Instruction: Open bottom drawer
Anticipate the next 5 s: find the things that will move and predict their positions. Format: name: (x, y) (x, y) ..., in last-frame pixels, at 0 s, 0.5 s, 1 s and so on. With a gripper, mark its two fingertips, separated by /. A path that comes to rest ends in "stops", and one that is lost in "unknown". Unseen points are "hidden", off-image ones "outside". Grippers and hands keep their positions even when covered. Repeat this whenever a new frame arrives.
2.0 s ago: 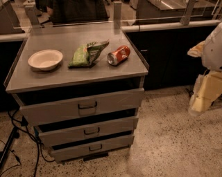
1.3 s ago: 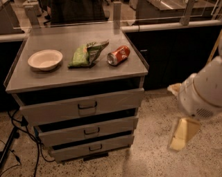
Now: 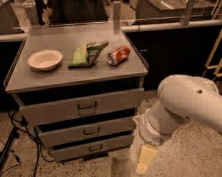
robot gripper with yellow fingers: (134, 119)/(139, 174) (123, 123)/(129, 176) (119, 130)/(125, 176) (115, 138)/(119, 176) (114, 143)/(115, 176) (114, 146)/(114, 176) (110, 147)/(109, 176) (108, 149)/(106, 176) (108, 152)/(107, 176) (105, 152)/(103, 176) (103, 152)/(100, 176)

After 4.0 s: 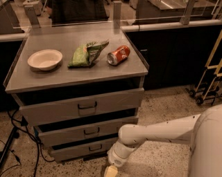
robot gripper with yellow fingers: (108, 152)/(107, 176) (105, 152)/(103, 176) (103, 152)/(100, 176) (100, 152)/(97, 176) (99, 154)/(96, 176) (100, 155)/(96, 176) (99, 152)/(93, 176) (98, 149)/(92, 174) (97, 148)/(90, 171) (95, 147)/(88, 169) (94, 147)/(88, 170)

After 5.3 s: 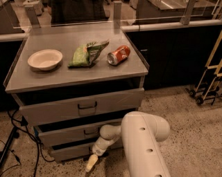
robot gripper with yellow fingers: (93, 148)/(87, 171) (93, 151)/(88, 175) (93, 152)/(88, 176) (98, 160)/(95, 176) (101, 168)/(99, 176) (95, 160)/(91, 176) (91, 151)/(86, 176) (91, 151)/(86, 176) (93, 153)/(89, 176) (94, 153)/(91, 176) (96, 151)/(92, 176)

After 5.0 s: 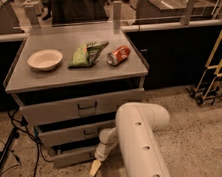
gray drawer with black handle: (93, 152) (93, 152) (93, 152) (93, 152) (94, 155) (95, 159) (96, 164) (96, 164) (96, 165) (97, 166) (97, 167)
robot gripper with yellow fingers: (96, 151)/(92, 176) (94, 151)/(90, 176) (92, 151)/(87, 176) (90, 153)/(87, 176) (91, 158)/(88, 176) (94, 165)/(92, 176) (100, 174)/(99, 176) (100, 174)/(99, 176) (101, 175)/(100, 176) (103, 176)/(103, 176) (106, 176)/(106, 176)

